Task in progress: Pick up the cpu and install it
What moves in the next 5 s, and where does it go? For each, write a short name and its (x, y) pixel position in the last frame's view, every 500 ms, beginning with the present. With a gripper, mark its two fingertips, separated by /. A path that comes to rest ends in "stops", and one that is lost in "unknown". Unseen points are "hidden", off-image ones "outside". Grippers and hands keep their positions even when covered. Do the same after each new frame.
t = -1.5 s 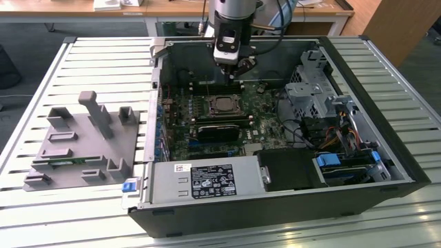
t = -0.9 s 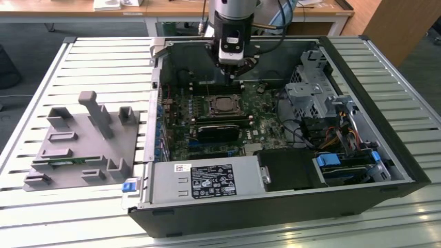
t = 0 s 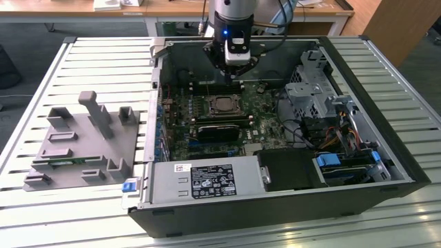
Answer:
gripper: (228, 87)/(228, 87) (228, 87)/(228, 87) (228, 87)/(228, 87) (228, 87)/(228, 87) (228, 88)/(227, 88) (226, 88)/(226, 88) (226, 89)/(226, 89) (226, 89)/(225, 89) (224, 89)/(224, 89) (221, 89)/(220, 89) (219, 90)/(219, 90)

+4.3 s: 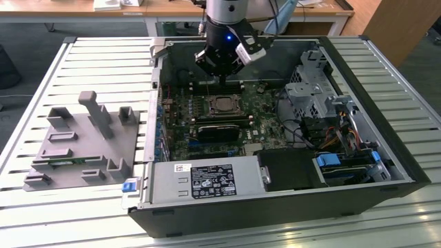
gripper: (222, 89)/(221, 89) (219, 89)/(219, 89) (218, 90)/(218, 90) (216, 90)/(216, 90) (215, 90)/(214, 90) (211, 90)/(211, 90) (209, 91)/(208, 91) (207, 91)/(207, 91) (206, 91)/(206, 91) stops

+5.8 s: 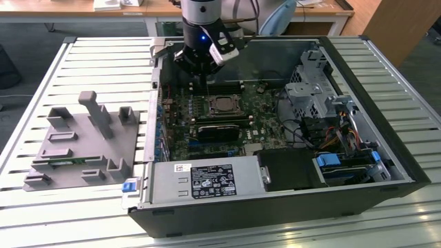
metal CPU socket lever: (207, 88) (207, 88) (208, 88) (208, 88) (208, 87) (209, 87) (209, 87) (210, 87) (213, 88) (219, 90) (220, 90)
gripper: (203, 89)/(203, 89) (202, 87)/(202, 87) (202, 85)/(202, 85) (203, 85)/(203, 85) (204, 85)/(204, 85) (204, 85)/(204, 85) (205, 85)/(205, 85) (206, 85)/(206, 85) (208, 85)/(208, 85) (212, 85)/(211, 85) (213, 85)/(213, 85)

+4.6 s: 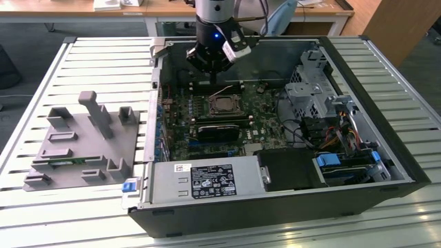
gripper: (212, 85)/(212, 85) (213, 85)/(213, 85) (213, 84)/(213, 84) (213, 84)/(213, 84) (215, 85)/(215, 85) (216, 86)/(216, 86) (216, 87)/(216, 87) (216, 88)/(216, 88) (218, 89)/(218, 89) stops

